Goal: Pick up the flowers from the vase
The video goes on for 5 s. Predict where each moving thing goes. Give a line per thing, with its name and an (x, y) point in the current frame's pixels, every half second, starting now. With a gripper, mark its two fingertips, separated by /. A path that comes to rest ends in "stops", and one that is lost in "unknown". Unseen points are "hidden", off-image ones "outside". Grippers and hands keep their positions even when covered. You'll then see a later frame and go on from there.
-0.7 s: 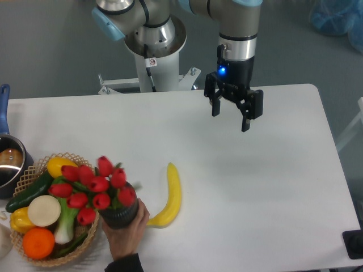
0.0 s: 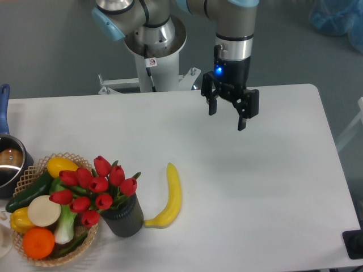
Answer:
gripper: (241, 128)/(214, 114) (237, 127)/(208, 115) (235, 125)/(203, 115) (228, 130)/(195, 120) (195, 151)/(164, 134) (163, 174)/(137, 150) (141, 192)/(119, 165) (138, 205)/(116, 176) (129, 207)/(109, 177) (119, 207)/(100, 176) (116, 206)/(99, 177)

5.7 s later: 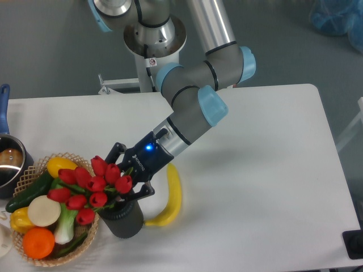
red tulip bouquet: (94, 190) (93, 189) (92, 188) (89, 189) (81, 184) (78, 178) (72, 170) (66, 159) (116, 158) (210, 160) (240, 159)
gripper: (109, 203)/(99, 186) (109, 201)/(100, 187) (108, 199)/(101, 188) (106, 200)/(98, 187) (98, 191)/(89, 178) (96, 185)/(86, 171) (94, 181)/(83, 167) (78, 166)/(64, 152) (121, 168)/(106, 154) (222, 168)/(206, 158) (250, 167)/(235, 159)

